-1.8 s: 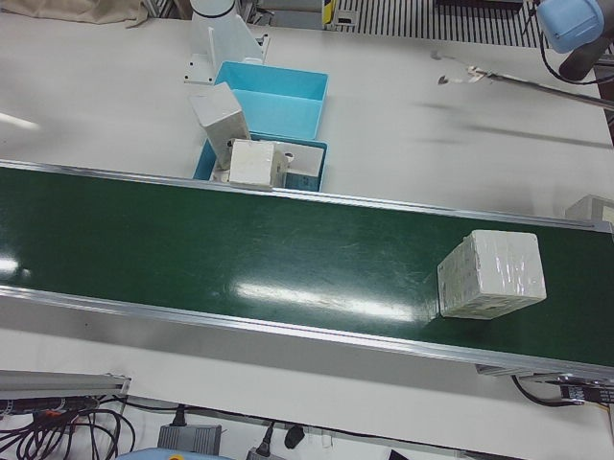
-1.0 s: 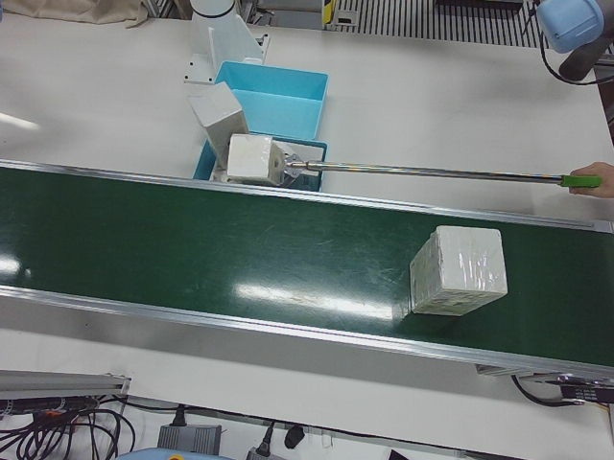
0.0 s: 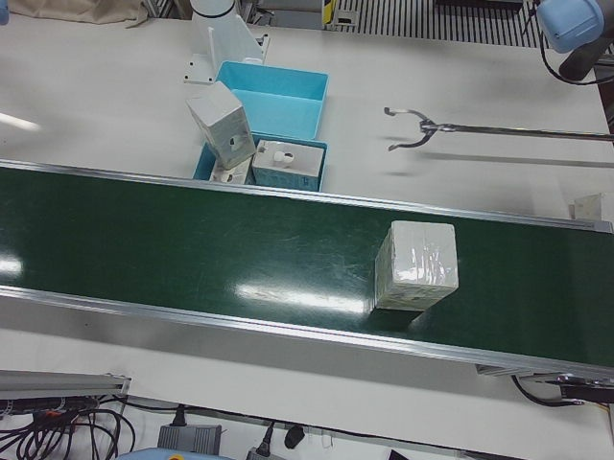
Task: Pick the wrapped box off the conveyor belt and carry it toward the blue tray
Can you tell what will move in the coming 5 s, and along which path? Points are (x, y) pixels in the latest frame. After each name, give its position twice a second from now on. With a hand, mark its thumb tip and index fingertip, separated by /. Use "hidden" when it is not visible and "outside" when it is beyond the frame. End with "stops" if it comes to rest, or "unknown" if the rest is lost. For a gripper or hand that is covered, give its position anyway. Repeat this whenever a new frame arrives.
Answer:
plastic-wrapped white box: (415, 265) (395, 263) (375, 261) (353, 258) (331, 255) (309, 253) (288, 250) (268, 248) (249, 246) (229, 244) (210, 241)
white printed carton: (221, 125) (216, 122) (211, 120) (397, 153) (546, 181) (550, 183) (551, 185) (567, 196) (595, 213) hidden hidden
white printed carton: (288, 166) (288, 166) (288, 166) (288, 166) (288, 166) (288, 166) (288, 166) (287, 167) (285, 168) (378, 172) (510, 176)
metal reacher tool with green handle: (552, 134) (470, 131) (389, 128) (495, 129) (578, 126) (568, 107) (515, 118) (486, 131) (482, 141) (535, 125) (600, 101)

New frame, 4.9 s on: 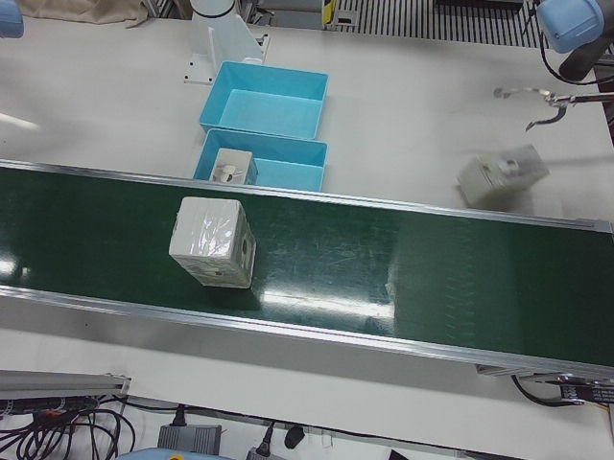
plastic-wrapped white box: (214, 241) (194, 239) (174, 237) (156, 235) (138, 233) (120, 231) (102, 228) (84, 226) (67, 224) (50, 223) (33, 221)
white printed carton: (503, 175) (540, 181) (563, 184) hidden (606, 192) stops
metal reacher tool with green handle: (609, 98) (564, 112) (537, 121) stops

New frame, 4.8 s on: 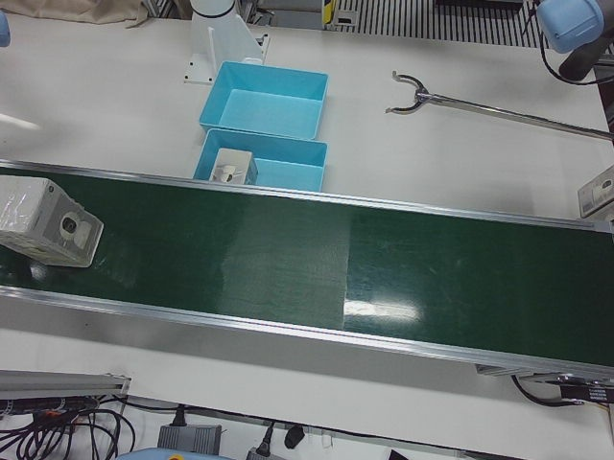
plastic-wrapped white box: (39, 221) (24, 219) (9, 217) (0, 215) (0, 215) (29, 177) (65, 129) (101, 81) (129, 71) (156, 70) (182, 68)
plastic-wrapped white box: hidden hidden hidden hidden hidden hidden hidden (612, 290) (603, 288) (591, 285) (580, 282)
white five-fingered robot hand: outside outside outside outside outside outside outside (88, 10)/(85, 67) (110, 14)/(104, 70) (138, 19)/(126, 73) (165, 25)/(149, 76)

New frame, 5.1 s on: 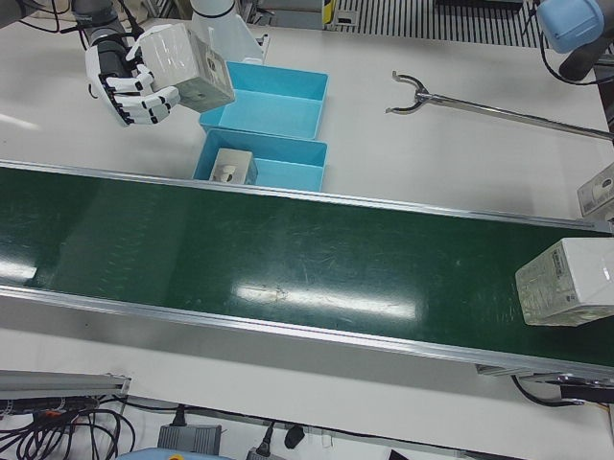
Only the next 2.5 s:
plastic-wrapped white box: (187, 68) (199, 65) (200, 81) (227, 113) (254, 144) (276, 170)
plastic-wrapped white box: (578, 282) (559, 279) (539, 276) (518, 274) (497, 271) (481, 269)
white five-fingered robot hand: (171, 26)/(153, 77) (183, 24)/(165, 79) (194, 18)/(200, 83) (173, 15)/(166, 78) (152, 13)/(133, 72) (135, 11)/(106, 67)

